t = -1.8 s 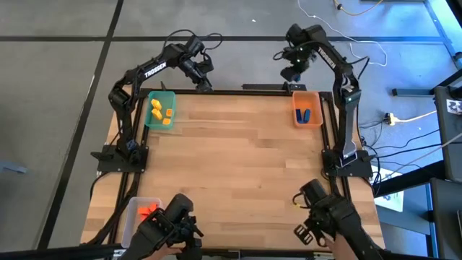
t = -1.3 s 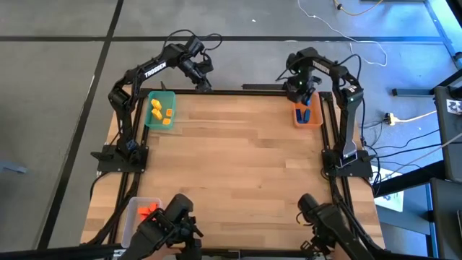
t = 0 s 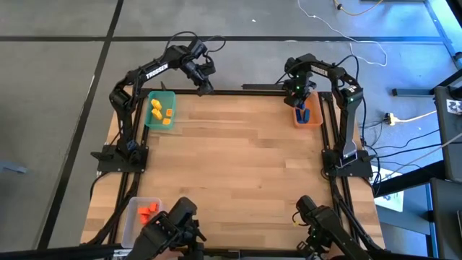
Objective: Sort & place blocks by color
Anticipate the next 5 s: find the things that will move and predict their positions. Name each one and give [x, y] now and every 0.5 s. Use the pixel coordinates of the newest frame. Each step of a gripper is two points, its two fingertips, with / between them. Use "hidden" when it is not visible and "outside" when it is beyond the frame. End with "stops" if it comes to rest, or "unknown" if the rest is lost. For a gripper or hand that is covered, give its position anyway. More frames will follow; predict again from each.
robot's left gripper: [214, 89]/[215, 94] [213, 88]/[214, 94] [209, 86]/[210, 91] [204, 91]/[204, 96] [188, 99]/[187, 101] [177, 111]/[177, 111] [159, 111]/[159, 111] [149, 117]/[149, 117] [158, 117]/[158, 117] [166, 118]/[166, 118] [173, 116]/[173, 116]
robot's right gripper: [298, 107]/[301, 105] [298, 109]/[303, 105] [296, 98]/[301, 94] [287, 112]/[285, 104] [284, 117]/[283, 113] [286, 125]/[286, 125] [304, 127]/[304, 127] [310, 135]/[310, 135] [312, 134]/[312, 134] [303, 136]/[303, 136] [297, 131]/[297, 131]

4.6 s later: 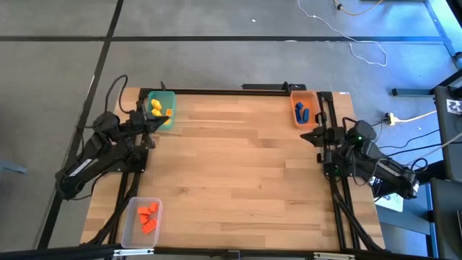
robot's left gripper: [168, 118]/[168, 118] [174, 116]/[174, 116] [178, 119]/[178, 119] stops
robot's right gripper: [301, 136]/[301, 136] [297, 130]/[297, 130] [295, 132]/[295, 132] [293, 135]/[293, 135] [293, 135]/[293, 135] [293, 135]/[293, 135] [293, 135]/[293, 135] [292, 142]/[292, 142] stops

